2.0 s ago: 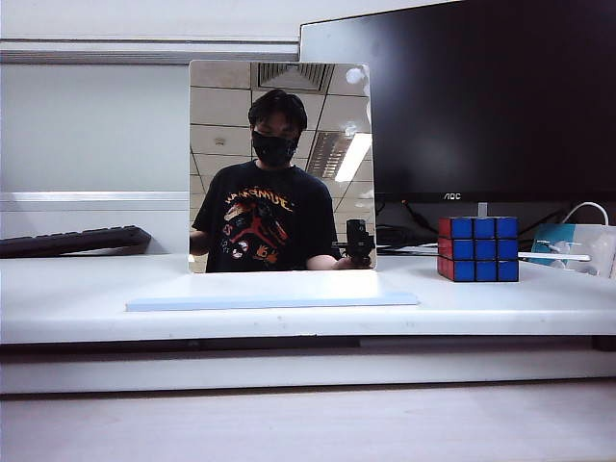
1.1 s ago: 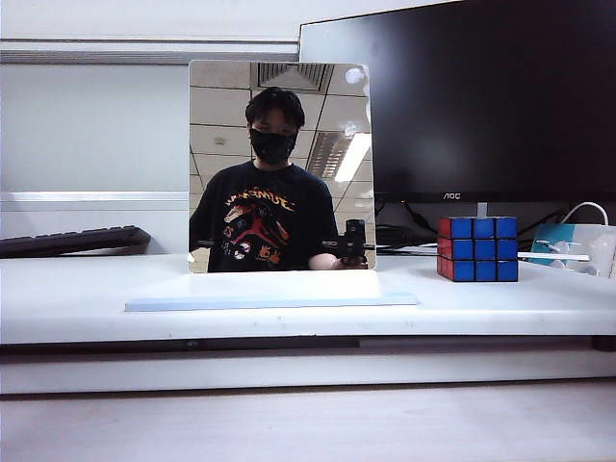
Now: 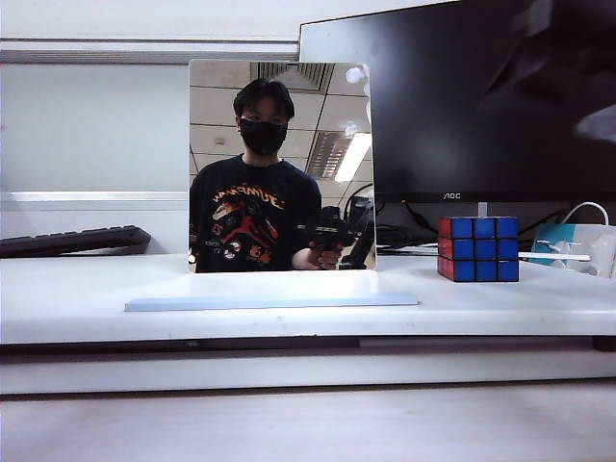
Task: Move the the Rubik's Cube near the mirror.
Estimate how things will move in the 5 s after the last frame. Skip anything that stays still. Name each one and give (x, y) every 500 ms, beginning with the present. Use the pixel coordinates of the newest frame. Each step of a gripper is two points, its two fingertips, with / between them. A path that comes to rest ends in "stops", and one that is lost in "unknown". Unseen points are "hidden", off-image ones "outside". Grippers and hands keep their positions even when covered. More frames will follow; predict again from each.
Rubik's Cube: (478, 249) (478, 249) (478, 249) (468, 248) (457, 248) (438, 248) (433, 248) (431, 248) (426, 249) (414, 250) (410, 250)
robot's right gripper: (487, 89)/(581, 118) (410, 184)/(502, 186) (443, 205)/(537, 205) (431, 223)/(515, 238) (459, 219)/(488, 225) (431, 217)/(517, 233) (427, 208)/(509, 219) (410, 182)/(490, 194) (399, 206)/(477, 215) (421, 216)/(434, 218) (411, 214)/(446, 219)

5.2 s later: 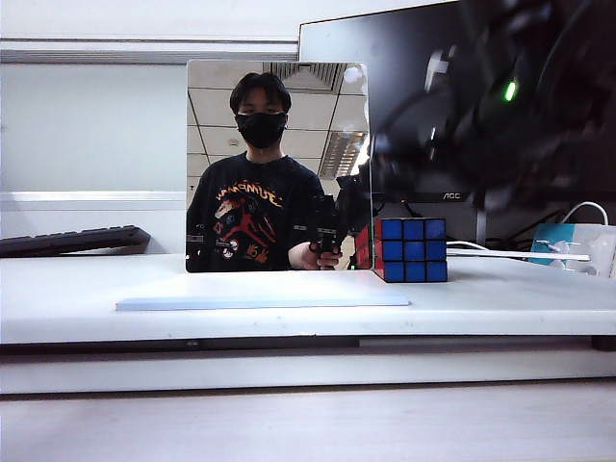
Rubik's Cube: (409, 250) (409, 250) (410, 250) (409, 233) (352, 218) (274, 212) (273, 237) (270, 248) (269, 254) stops
robot's right gripper: (402, 192)/(469, 202) (370, 193)/(452, 201) (359, 224)/(439, 231) (380, 233)/(432, 236) (323, 165)/(378, 171) (237, 187)/(294, 191) (242, 221)/(300, 226) (229, 211)/(309, 220) outside outside outside

